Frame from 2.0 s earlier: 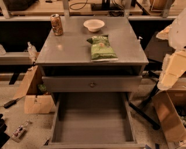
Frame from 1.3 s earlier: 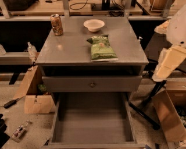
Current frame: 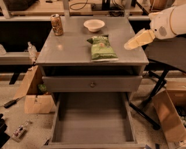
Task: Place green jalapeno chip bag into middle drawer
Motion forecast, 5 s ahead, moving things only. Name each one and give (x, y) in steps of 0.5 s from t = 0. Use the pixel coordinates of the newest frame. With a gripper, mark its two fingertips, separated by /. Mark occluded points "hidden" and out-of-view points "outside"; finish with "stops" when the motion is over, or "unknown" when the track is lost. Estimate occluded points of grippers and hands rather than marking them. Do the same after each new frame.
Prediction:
green jalapeno chip bag: (102, 49) (102, 49) (102, 49) (102, 49) (102, 49) (102, 48) (101, 47) (101, 46) (101, 45) (101, 46) (102, 50)
robot gripper: (127, 48)/(126, 45) (115, 51)/(114, 49) (102, 56)/(101, 54) (93, 57)/(92, 54) (91, 56)/(91, 54) (92, 56)/(92, 53) (92, 54)/(93, 51) (93, 52)/(94, 49) (95, 50)/(95, 48) (95, 51)/(95, 49) (96, 55)/(96, 53)

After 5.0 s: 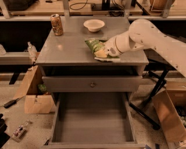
green jalapeno chip bag: (102, 50) (102, 50) (102, 50) (102, 50) (102, 50) (100, 40) (102, 30) (119, 41) (136, 52) (143, 78) (139, 87)
robot gripper: (96, 55)/(96, 53) (96, 55)/(96, 53) (96, 54)/(96, 53) (96, 54)/(96, 53) (96, 54)/(96, 53) (94, 44)/(94, 42) (95, 34)/(95, 32) (112, 44)/(111, 42) (128, 54)/(127, 51) (136, 77)/(136, 75) (133, 86)/(133, 84)

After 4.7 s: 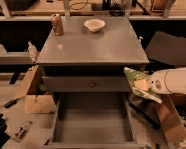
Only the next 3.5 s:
green jalapeno chip bag: (141, 85) (138, 88) (133, 98) (127, 107) (119, 111) (117, 111) (115, 112) (114, 112)
robot gripper: (135, 84)/(135, 82) (132, 86)/(132, 84) (128, 96)/(129, 94) (123, 106)/(123, 104) (116, 110)/(116, 108) (113, 111)/(114, 109) (111, 111)/(111, 110) (110, 112)/(110, 110)

